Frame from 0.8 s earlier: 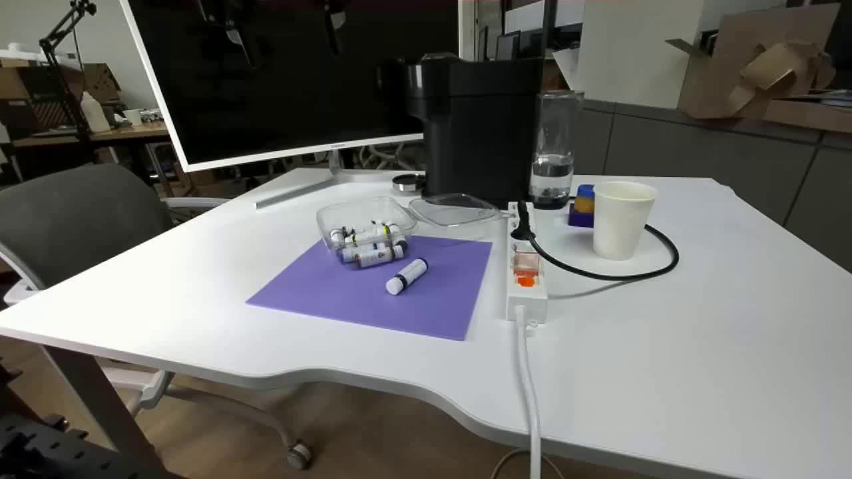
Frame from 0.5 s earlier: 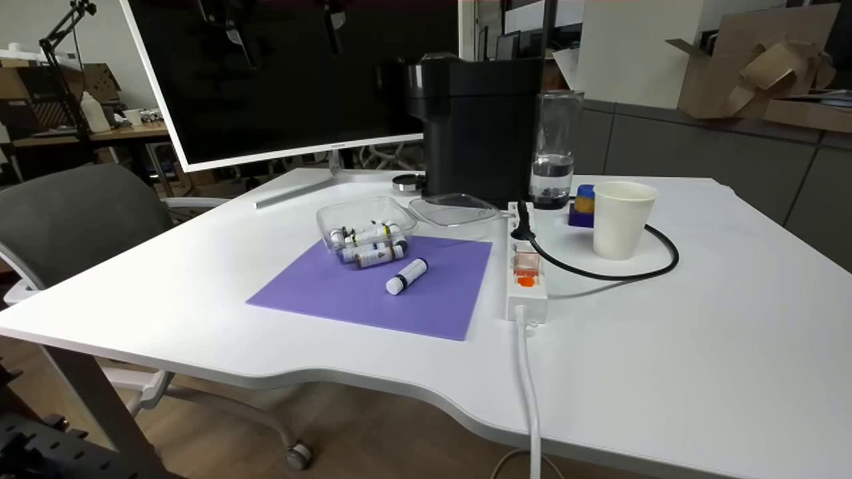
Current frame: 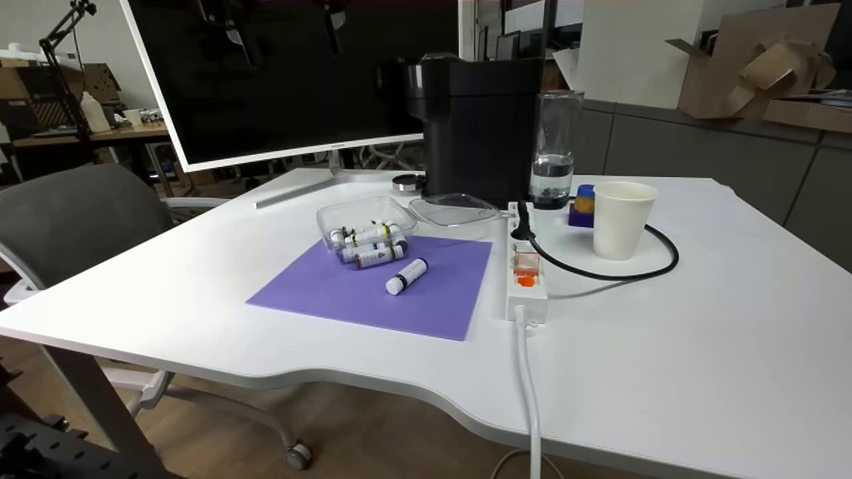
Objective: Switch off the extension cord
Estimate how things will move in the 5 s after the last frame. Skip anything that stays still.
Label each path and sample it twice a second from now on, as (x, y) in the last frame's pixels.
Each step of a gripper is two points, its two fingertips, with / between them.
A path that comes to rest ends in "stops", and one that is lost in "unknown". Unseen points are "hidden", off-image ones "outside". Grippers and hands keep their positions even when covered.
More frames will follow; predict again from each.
black Robotiq gripper: (252, 68)/(338, 53) (320, 81)/(406, 69) (401, 122)/(476, 115) (470, 182)/(504, 180) (498, 212)/(505, 212) (502, 221)/(510, 221) (507, 237)/(514, 237) (517, 263)/(524, 263) (528, 279)/(535, 279) stops

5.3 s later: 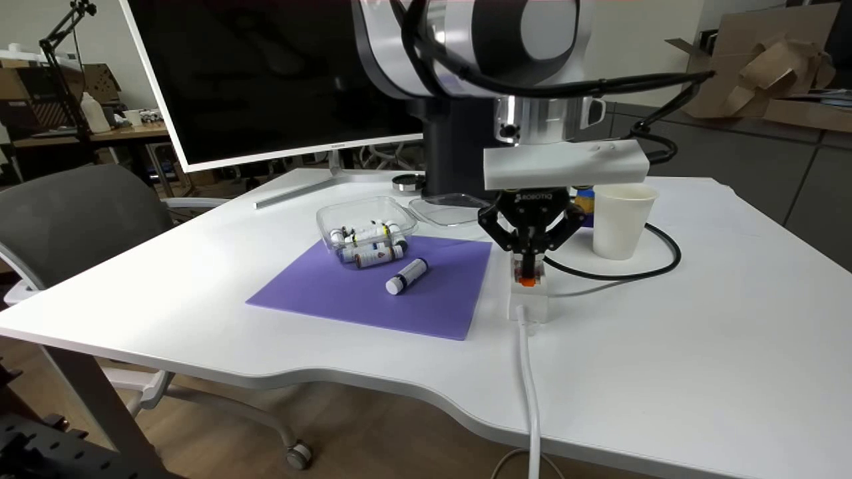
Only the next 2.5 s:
black Robotiq gripper: (524, 279)/(531, 279) (525, 281)/(532, 281) (529, 286)/(535, 286) (529, 286)/(537, 286) (512, 271)/(528, 271) (495, 256)/(518, 257)

